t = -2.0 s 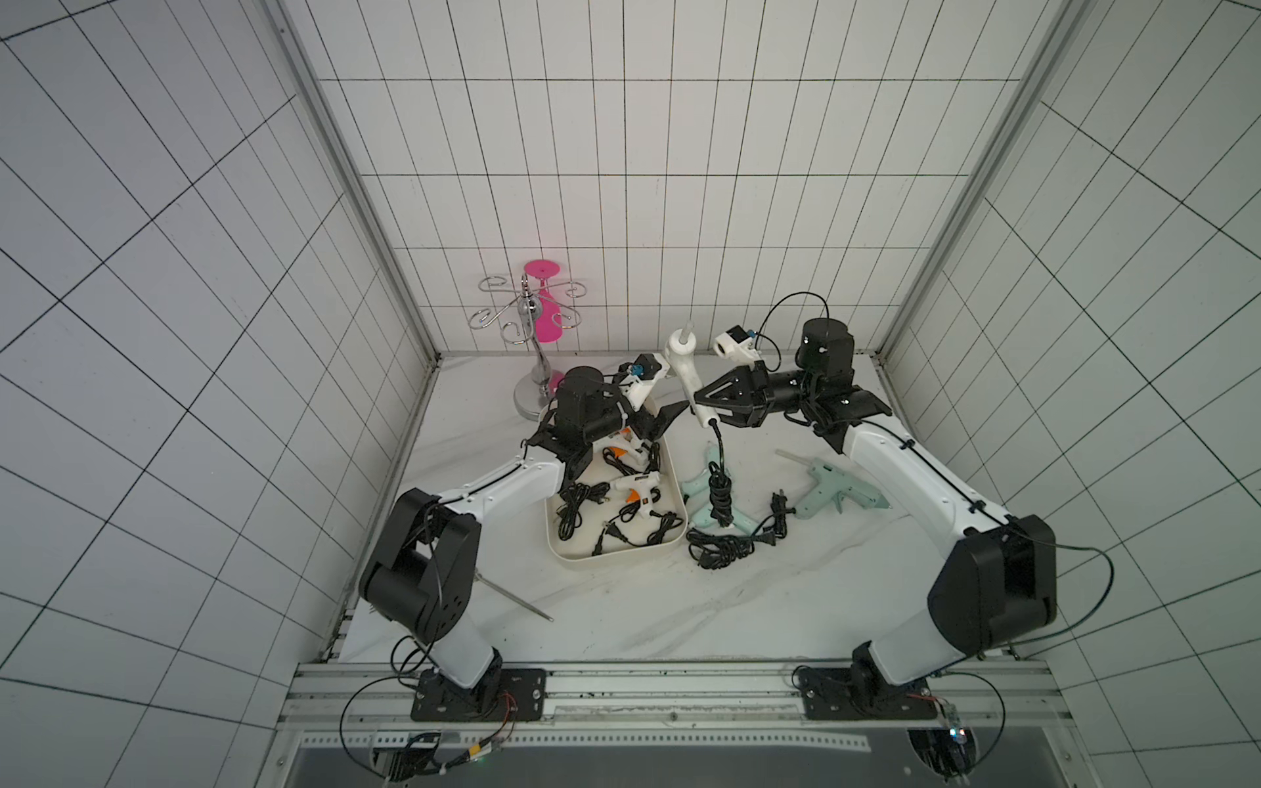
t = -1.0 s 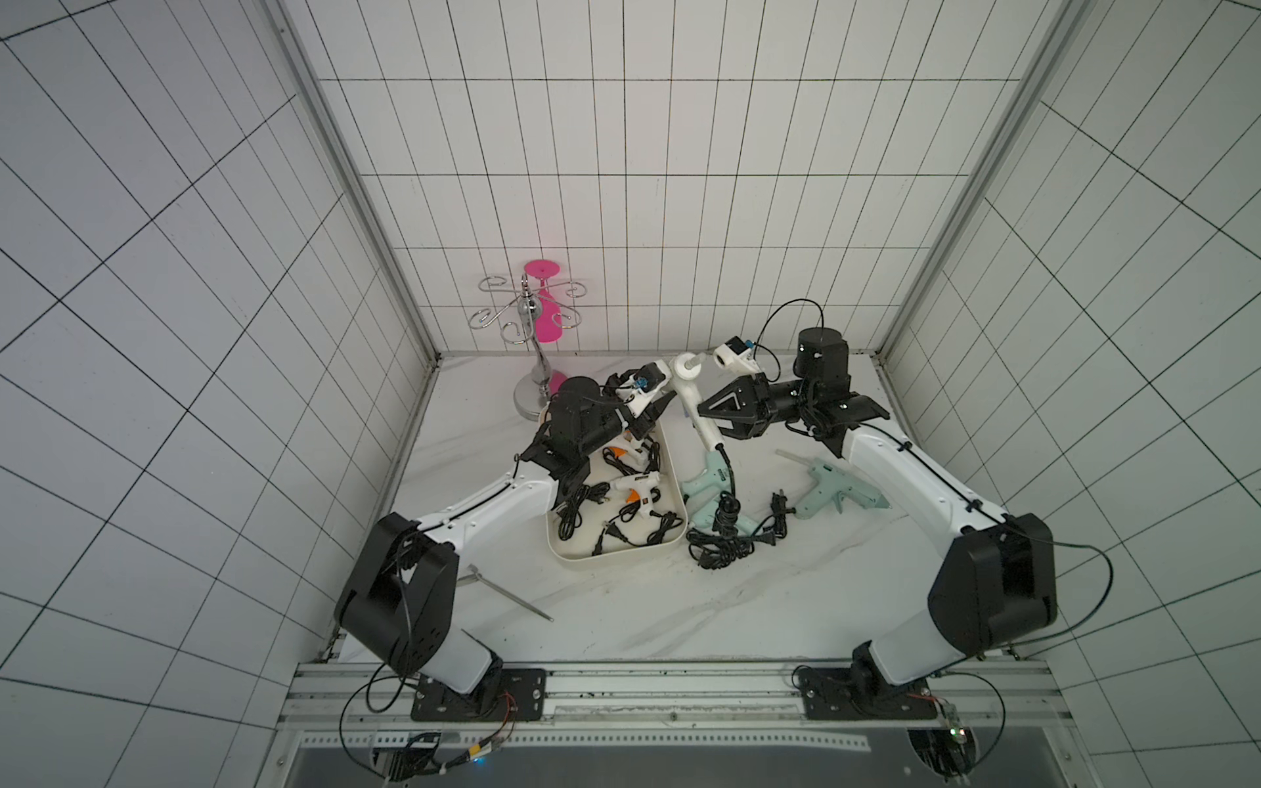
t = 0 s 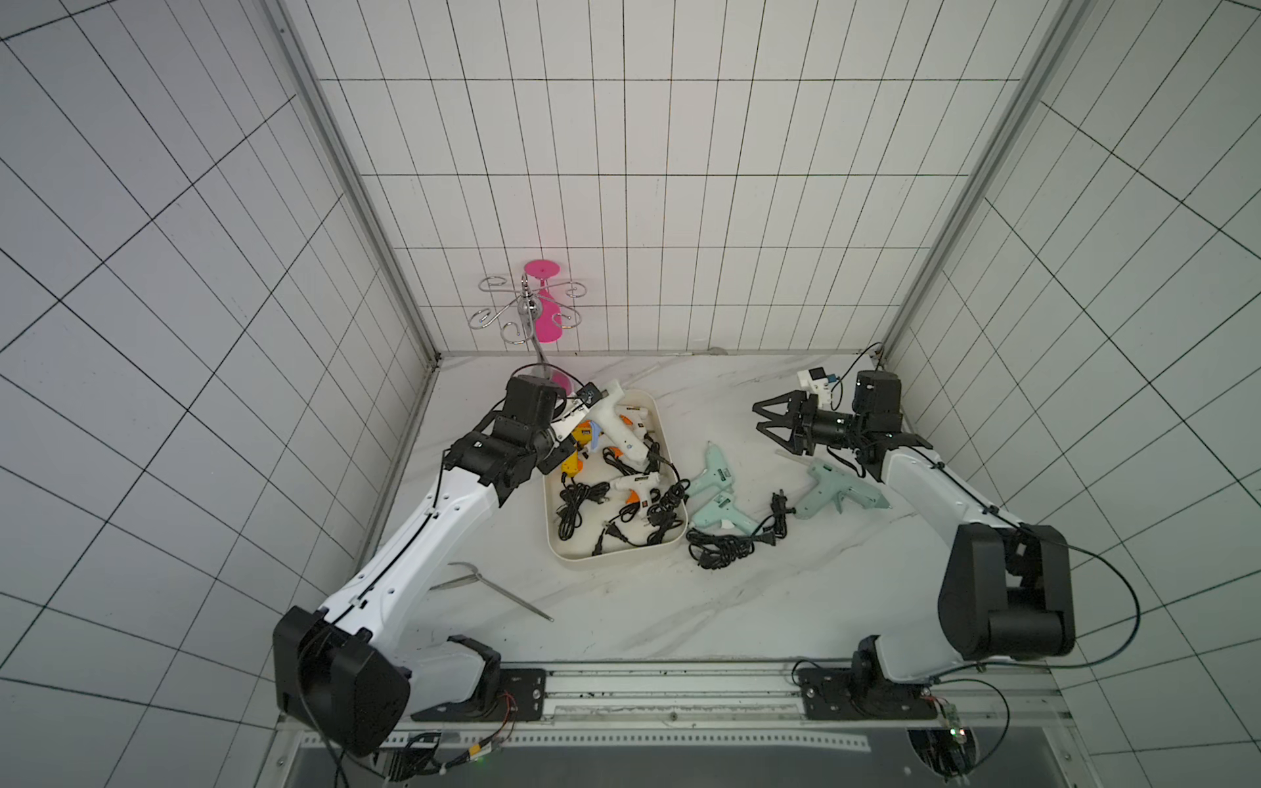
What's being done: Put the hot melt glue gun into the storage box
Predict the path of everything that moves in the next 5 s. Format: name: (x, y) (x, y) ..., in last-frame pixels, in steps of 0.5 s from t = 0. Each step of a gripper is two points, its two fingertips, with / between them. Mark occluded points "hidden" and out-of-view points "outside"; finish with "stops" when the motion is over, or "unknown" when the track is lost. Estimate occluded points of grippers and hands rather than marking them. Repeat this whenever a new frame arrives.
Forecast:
white glue gun: (615, 424) (619, 445) stops
mint green glue gun: (711, 479) (711, 479) (711, 479) (711, 479) (711, 479) (714, 478) (720, 463) (720, 431) (708, 400) (705, 384) (697, 386)
robot's left gripper: (548, 418)/(562, 435) (550, 450)/(562, 466) (556, 450)/(576, 472) (581, 413)/(608, 431) (597, 428)/(619, 438) (598, 420)/(625, 430) (602, 417)/(630, 431) (639, 412)/(661, 421) (691, 403)/(697, 404) (713, 423)/(714, 423) (701, 420)/(705, 421)
robot's right gripper: (753, 407)/(757, 425) (718, 440)/(730, 450) (698, 466)/(717, 469) (734, 463)/(757, 468) (715, 450)/(740, 452) (705, 466)/(728, 462) (718, 465)/(735, 462) (725, 388)/(744, 384) (704, 384)/(719, 376) (704, 369)/(718, 359) (702, 377)/(724, 361)

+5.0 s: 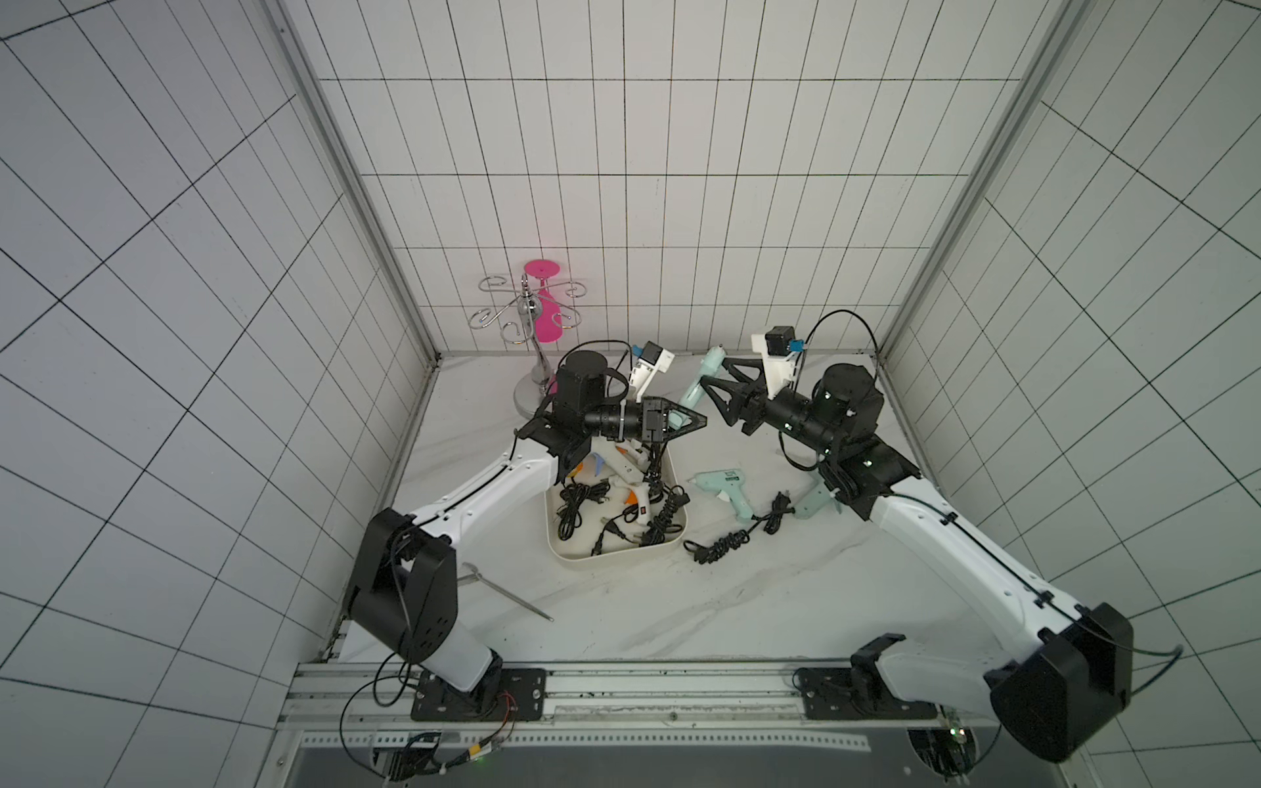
mint green glue gun: (697, 386) (611, 366) (607, 441) (605, 372) (600, 449) (593, 473) (587, 481) (585, 485) stops
robot's left gripper: (701, 420)/(705, 421) (614, 404)/(626, 404) (601, 487)/(613, 488) (598, 391)/(612, 391) (581, 489)/(593, 490) (583, 504)/(594, 506) (553, 527)/(584, 525) (560, 489)/(596, 487) (584, 472)/(608, 470) (600, 510)/(618, 509) (606, 428)/(642, 432)
robot's right gripper: (702, 377)/(724, 361) (739, 374)/(777, 357) (738, 402)/(776, 391) (742, 410)/(780, 401) (740, 414)/(776, 406) (749, 443)/(786, 442) (743, 460)/(778, 460) (732, 484)/(763, 482) (732, 502)/(762, 497) (735, 514)/(761, 508) (740, 497)/(752, 495)

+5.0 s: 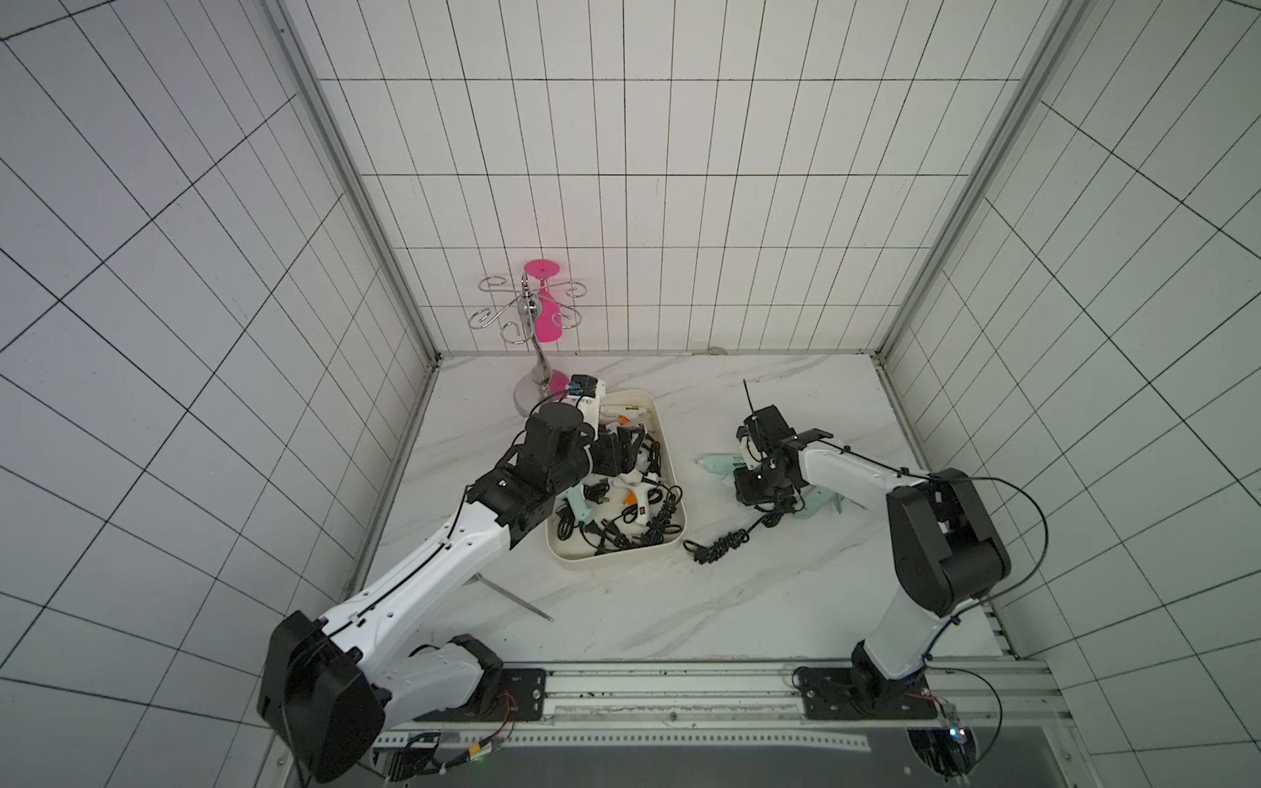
small mint green glue gun: (729, 471) (734, 408) (710, 405) (699, 417) (662, 423) (624, 461) (612, 500) (613, 511) stops
robot's left gripper: (606, 428)/(642, 432) (630, 391)/(663, 403) (678, 374)/(702, 398) (701, 380)/(710, 393) (664, 366)/(678, 377) (591, 441)/(607, 448) (613, 471)/(628, 478) (602, 475)/(618, 482) (581, 485)/(620, 509) (563, 471)/(607, 482) (576, 504)/(607, 511)
robot's right gripper: (740, 497)/(752, 495) (727, 427)/(734, 429) (706, 433)/(707, 436) (700, 445)/(700, 450) (773, 392)/(780, 406) (753, 413)/(766, 432) (744, 431)/(760, 449) (757, 446)/(784, 463) (753, 468)/(788, 478) (791, 481)/(832, 498) (787, 494)/(827, 512)

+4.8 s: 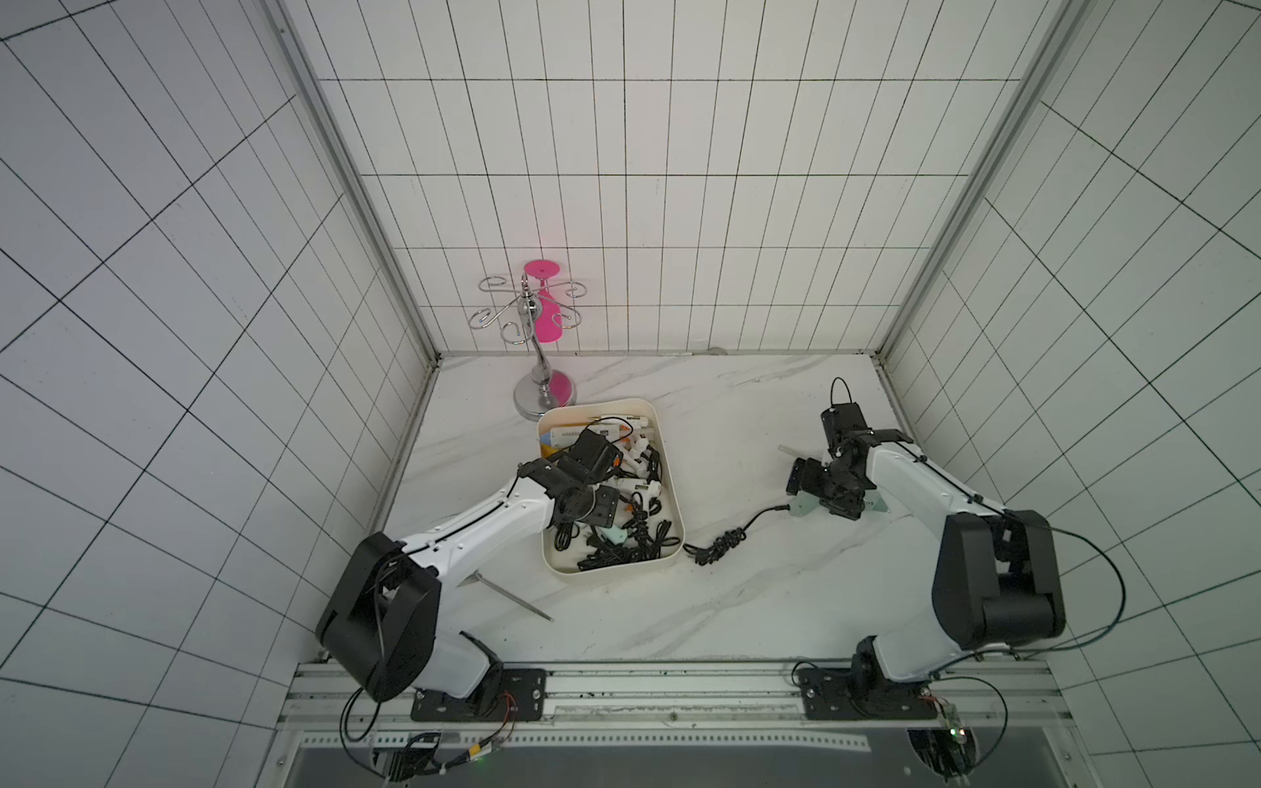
mint green glue gun: (585, 500) (599, 479) (599, 473) (599, 471) (599, 471) (599, 471) (599, 471) (599, 471) (599, 471) (599, 471) hidden
small mint green glue gun: (609, 524) (625, 508) (632, 504) stops
large mint green glue gun: (837, 489) (837, 489) (835, 485) (835, 485) (835, 485) (835, 485) (817, 489) (804, 489) (796, 484) (792, 400) (696, 391)
robot's left gripper: (575, 502)/(610, 510) (585, 493)/(615, 498) (602, 482)/(637, 492) (671, 446)/(706, 475) (754, 474)/(780, 512) (777, 490)/(801, 532) (766, 479)/(792, 515) (763, 493)/(779, 512) (756, 497)/(767, 510) (755, 385)/(771, 395) (647, 385)/(664, 388)
robot's right gripper: (789, 492)/(830, 510) (785, 494)/(825, 512) (786, 489)/(823, 501) (810, 459)/(854, 475) (869, 461)/(905, 491) (854, 472)/(884, 499) (823, 481)/(851, 505) (824, 464)/(851, 493) (869, 435)/(897, 469) (884, 437)/(913, 472) (853, 445)/(880, 476)

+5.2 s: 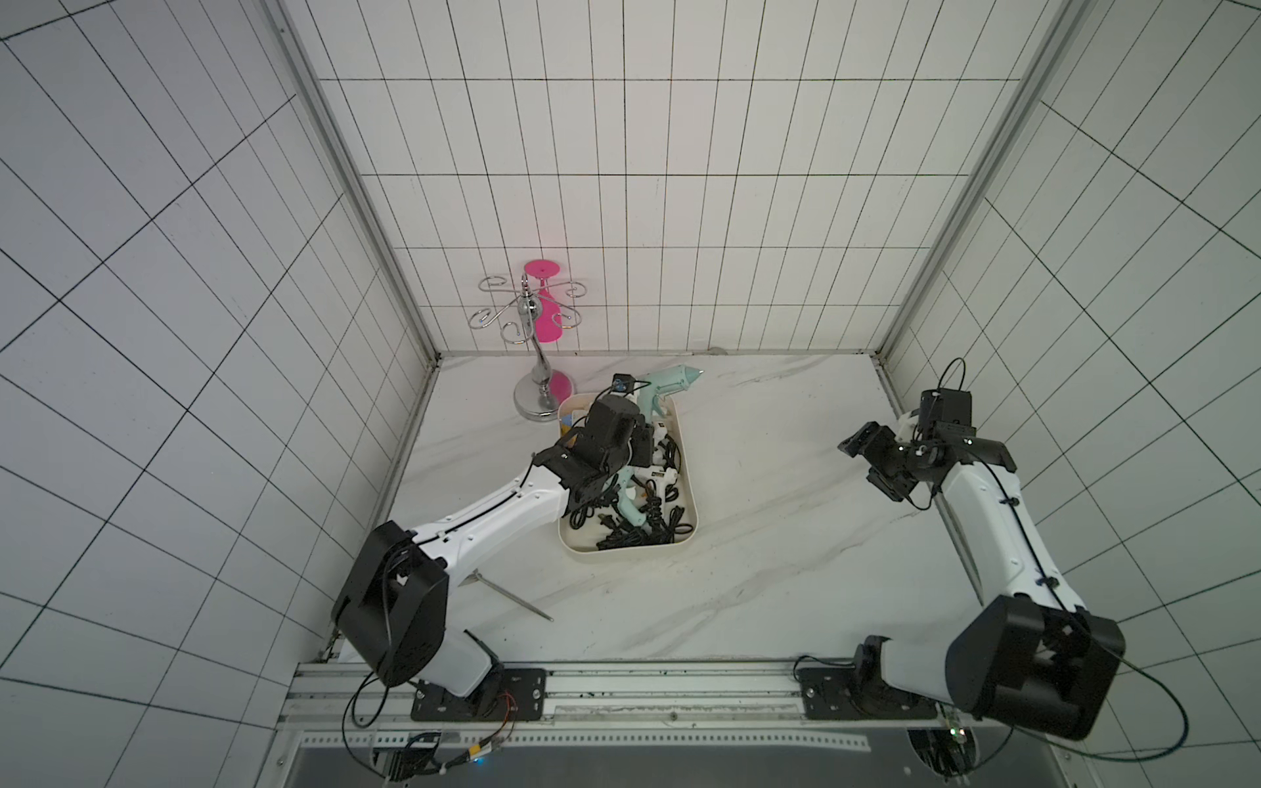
white glue gun: hidden (615, 431) (615, 431) (613, 426) (611, 423) (609, 420) (609, 420) (609, 420) (618, 418) (641, 414) (642, 416)
mint green glue gun: hidden hidden hidden (606, 470) (603, 467) (601, 465) (605, 467) (605, 467) (615, 466) (640, 463) (640, 463)
small mint green glue gun: (628, 498) (629, 501) (633, 504) hidden hidden hidden (619, 492) (617, 492) (629, 491) (661, 489) (664, 491)
large mint green glue gun: (664, 388) (635, 409) (621, 427) (640, 446) (631, 449) (623, 451) (624, 460) (619, 459) (632, 454) (658, 445) (660, 445)
cream storage box: (625, 473) (625, 472) (628, 471) (626, 468) (623, 465) (619, 463) (619, 463) (619, 463) (630, 461) (658, 455) (660, 457)
robot's left gripper: (635, 427)/(651, 429) (612, 464)/(628, 462) (600, 475)/(616, 474) (633, 483)/(648, 486) (610, 492)/(626, 493) (591, 488)/(630, 492) (546, 458)/(587, 451) (540, 482)/(580, 476) (555, 486)/(589, 480) (598, 479)/(635, 485) (514, 430)/(567, 426)
robot's right gripper: (839, 446)/(867, 476) (799, 456)/(828, 480) (760, 456)/(791, 473) (758, 451)/(788, 467) (755, 453)/(785, 469) (727, 396)/(755, 407) (636, 433)/(660, 426) (628, 456)/(652, 439) (668, 419)/(703, 406) (733, 422)/(772, 419) (824, 454)/(875, 462)

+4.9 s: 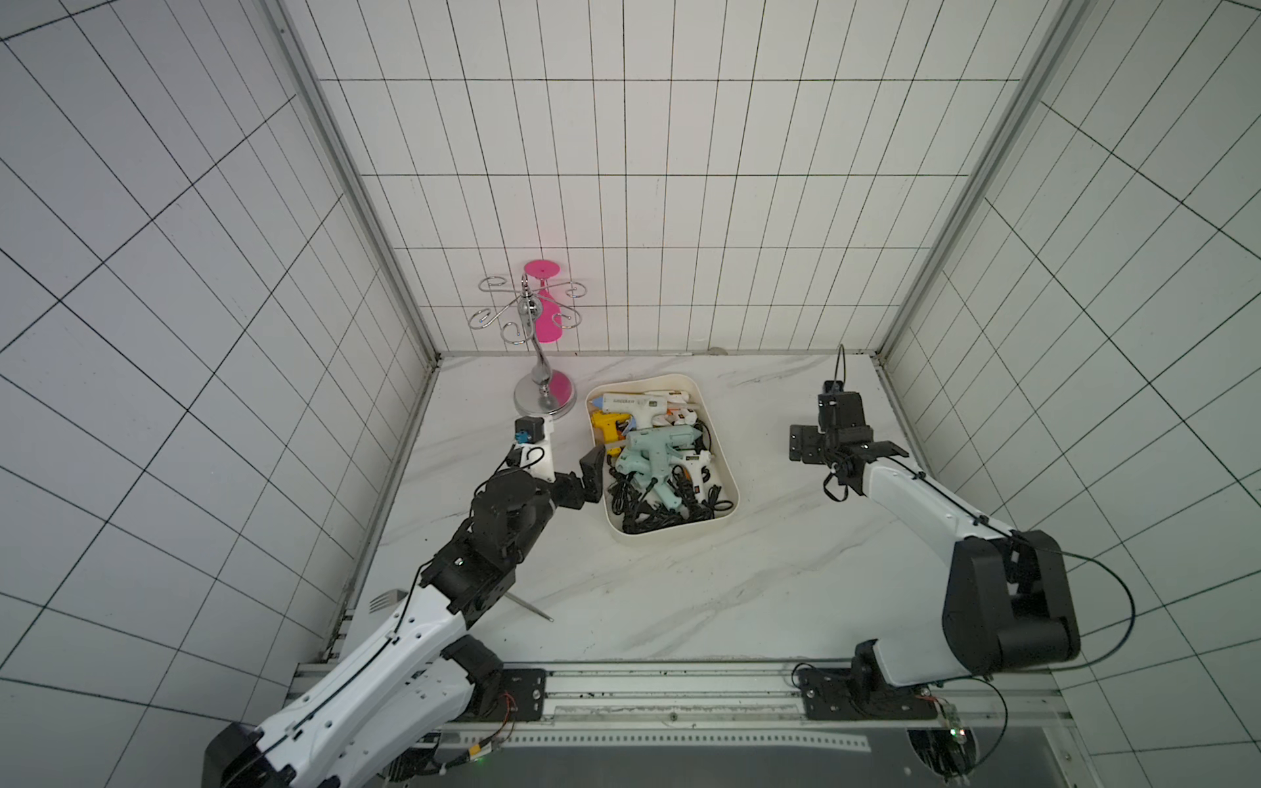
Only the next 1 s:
robot's left gripper: (550, 440)/(600, 446) (465, 468)/(511, 455) (471, 452)/(516, 441)
robot's right gripper: (800, 437)/(851, 440) (827, 459)/(875, 468) (822, 457)/(870, 464)

